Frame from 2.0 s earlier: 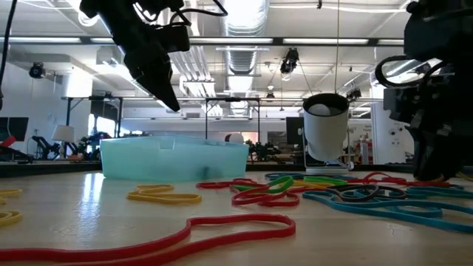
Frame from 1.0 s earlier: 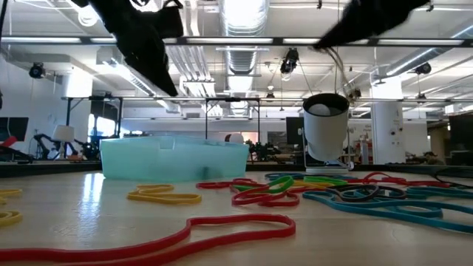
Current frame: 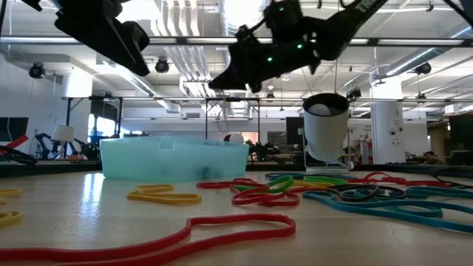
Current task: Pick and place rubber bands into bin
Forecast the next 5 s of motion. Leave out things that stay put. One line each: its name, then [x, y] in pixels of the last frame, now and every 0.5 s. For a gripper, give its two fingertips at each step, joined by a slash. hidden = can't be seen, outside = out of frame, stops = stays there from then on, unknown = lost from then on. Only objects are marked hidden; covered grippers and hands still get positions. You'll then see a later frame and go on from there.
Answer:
yellow rubber band: [7, 195] [7, 195] [7, 195] [7, 195] [7, 195] [10, 189] [16, 178] [21, 167] [104, 118] [154, 89] hidden
robot's left gripper: [146, 72]/[134, 65] [129, 85]/[113, 77] [125, 124]/[104, 119] [77, 148]/[56, 144] [38, 188]/[8, 189] outside outside [38, 159]/[38, 159] [146, 67]/[146, 67] [166, 88]/[166, 88] [168, 106]/[168, 110]
robot's right gripper: [209, 89]/[209, 89] [203, 119]/[206, 121] [243, 62]/[241, 70] outside/[318, 11] outside outside outside outside outside outside outside/[404, 12]

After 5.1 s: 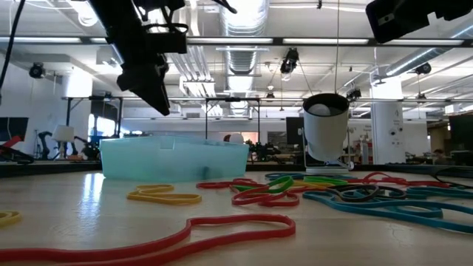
black rubber band: [454, 178] [454, 178] [454, 178] [454, 178] [454, 178] [386, 114] [297, 44] [248, 78] hidden hidden hidden
robot's left gripper: [168, 106]/[168, 110] [167, 113]/[168, 117] [168, 113]/[167, 117] [168, 113]/[167, 117] [167, 113]/[167, 117] [167, 112]/[167, 116] [160, 77]/[157, 77] [133, 53]/[121, 49] [112, 79]/[90, 78] [106, 80]/[82, 79] [134, 120]/[116, 127]
robot's right gripper: [421, 5]/[396, 18] [424, 43]/[403, 55] [464, 115]/[448, 124] [460, 166]/[444, 166] [461, 179]/[453, 177] [380, 110]/[380, 110] [295, 46]/[295, 46] [245, 78]/[245, 78] [207, 124]/[207, 124] [213, 118]/[216, 122] [263, 91]/[256, 101]

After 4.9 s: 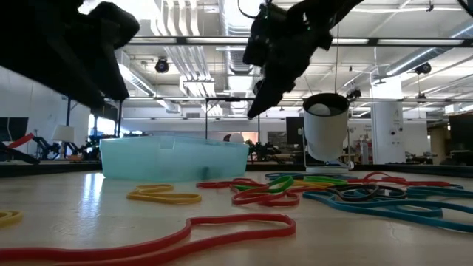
yellow rubber band: [163, 195] [163, 195] [163, 195] [161, 195] [155, 195] [151, 195] stops
robot's left gripper: [127, 103]/[108, 108] [153, 152]/[138, 158] [160, 187]/[143, 193] [141, 217]/[125, 221] [106, 248]/[106, 248] [153, 139]/[153, 139] [139, 145]/[138, 145] [160, 173]/[146, 175] [162, 177]/[146, 179] [156, 207]/[138, 212] [154, 206]/[132, 213]
robot's right gripper: [255, 107]/[251, 114] outside/[307, 22] outside outside outside outside outside outside outside outside outside

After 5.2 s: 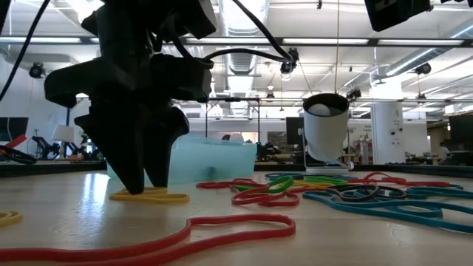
yellow rubber band: [149, 196] [149, 196] [140, 197] [131, 198] [128, 196] [147, 179] [166, 152] [183, 86] [184, 103] [185, 119] [183, 135]
robot's left gripper: [155, 203]/[133, 210] [156, 197]/[133, 207] [148, 200]/[121, 209] [129, 207]/[112, 212] [115, 236]/[115, 236] [168, 157]/[168, 157] [191, 105]/[191, 105] [191, 40]/[191, 40] [179, 51]/[179, 51] [183, 96]/[183, 96] [188, 109]/[188, 109]
robot's right gripper: outside outside outside outside outside outside outside/[421, 2] outside/[421, 2] outside/[422, 6] outside/[422, 6] outside/[423, 12]

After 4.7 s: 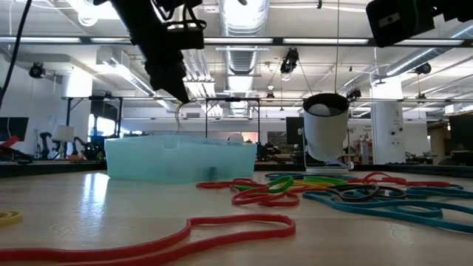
yellow rubber band: [185, 126] [187, 136] [191, 138] hidden hidden hidden hidden hidden hidden hidden hidden
green rubber band: [325, 181] [325, 181] [325, 181] [325, 181] [325, 181] [325, 181] [325, 181] [325, 181] [322, 176] [319, 165] [268, 136]
robot's left gripper: [187, 99]/[187, 99] [193, 111]/[193, 111] [198, 109]/[198, 109] [197, 108]/[198, 111] [200, 101]/[200, 104] [163, 51]/[156, 50] [138, 19]/[127, 16] stops
robot's right gripper: outside/[422, 7] outside/[423, 13] outside/[425, 18] outside/[412, 26] [381, 71]/[356, 81] [349, 139]/[331, 140] [340, 174]/[328, 171] [340, 192]/[332, 188] [338, 192]/[336, 192] [320, 151]/[320, 151] [264, 77]/[264, 77]

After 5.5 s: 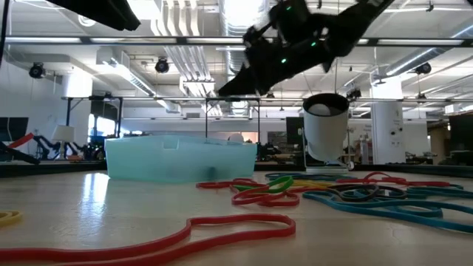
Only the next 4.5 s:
green rubber band: [217, 106] [208, 137] hidden hidden hidden hidden hidden hidden hidden hidden
blue rubber band: [285, 177] [285, 177] [285, 177] [285, 177] [285, 177] [285, 176] [280, 167] [258, 126] [243, 116] [223, 121]
robot's left gripper: [137, 26]/[127, 23] [135, 33]/[124, 32] [135, 34]/[124, 33] [136, 32]/[125, 31] [139, 32]/[129, 31] stops
robot's right gripper: [217, 95]/[217, 95] [202, 124]/[203, 125] [240, 112]/[240, 115] [293, 124]/[290, 125] [291, 161]/[290, 161] [283, 174]/[282, 174] [282, 170]/[282, 170] [267, 121]/[267, 121] [244, 111]/[244, 111] [223, 114]/[223, 114]

